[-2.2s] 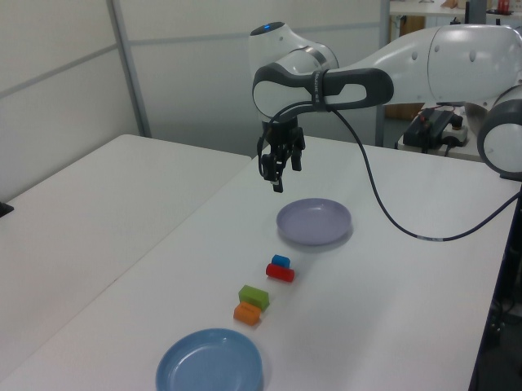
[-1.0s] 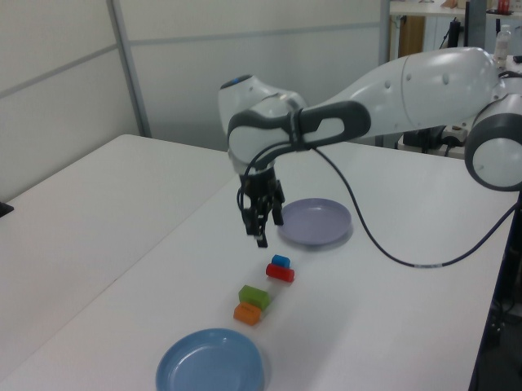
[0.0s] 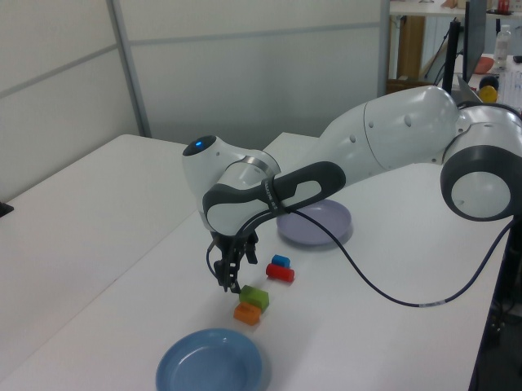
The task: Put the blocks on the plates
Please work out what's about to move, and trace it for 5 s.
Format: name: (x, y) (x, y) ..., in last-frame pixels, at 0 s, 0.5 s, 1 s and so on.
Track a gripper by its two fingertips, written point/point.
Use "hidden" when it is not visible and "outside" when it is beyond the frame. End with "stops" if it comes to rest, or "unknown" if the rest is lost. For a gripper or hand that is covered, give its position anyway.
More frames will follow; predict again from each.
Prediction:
green block: (254, 297) (254, 297) (254, 297) (250, 290) (238, 304) (223, 339) (229, 359) (229, 364) stops
gripper: (253, 264)/(238, 291) (252, 273)/(238, 301) (249, 289)/(241, 305) (247, 292)/(242, 302) (224, 276)/(218, 286) (212, 332)/(207, 346) (219, 352)/(214, 367) (215, 334)/(203, 369) (245, 276)/(226, 307) (262, 278)/(236, 305) (266, 289)/(241, 316)

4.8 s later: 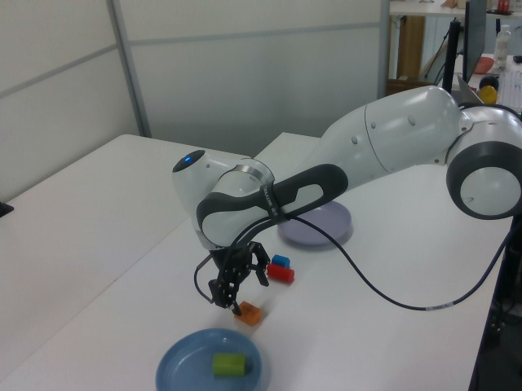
orange block: (248, 314) (248, 314) (254, 308) (235, 296) (211, 324) (215, 349) stops
gripper: (265, 286)/(239, 313) (267, 293)/(243, 319) (262, 304)/(252, 316) (244, 287)/(235, 297) (217, 320)/(208, 331) (220, 329)/(208, 348) (232, 278)/(207, 307) (274, 240)/(252, 266) (301, 250)/(281, 276) (304, 256)/(285, 283) (299, 268)/(281, 293)

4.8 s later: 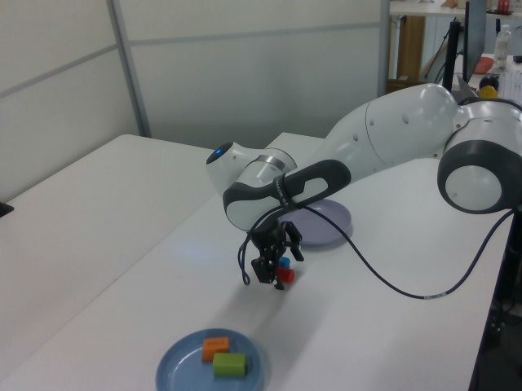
red cylinder: (280, 273) (280, 273) (274, 266) (300, 230) (314, 221) (318, 223) (322, 220) (328, 216) (331, 213) stops
gripper: (300, 262)/(282, 288) (296, 273)/(283, 292) (287, 273)/(281, 282) (306, 232)/(298, 239) (330, 220)/(322, 225) (330, 226)/(322, 232) (330, 215)/(311, 229) (308, 224)/(287, 239) (292, 237)/(274, 257) (293, 241)/(277, 263) (294, 252)/(279, 274)

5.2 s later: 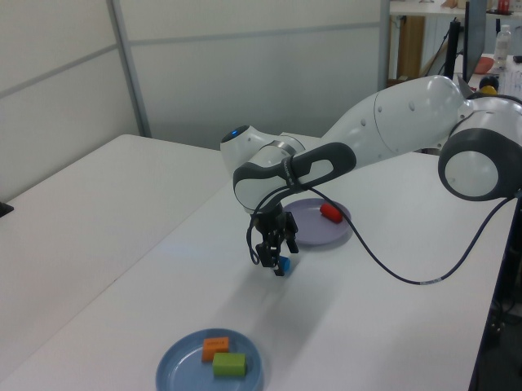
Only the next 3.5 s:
blue cylinder: (281, 263) (280, 258) (277, 243) (300, 224) (306, 227) stops
gripper: (295, 253)/(281, 274) (293, 262)/(287, 271) (289, 249)/(282, 258) (313, 223)/(305, 231) (319, 225)/(311, 233) (320, 211)/(302, 227) (299, 188)/(280, 207) (293, 180)/(275, 200)

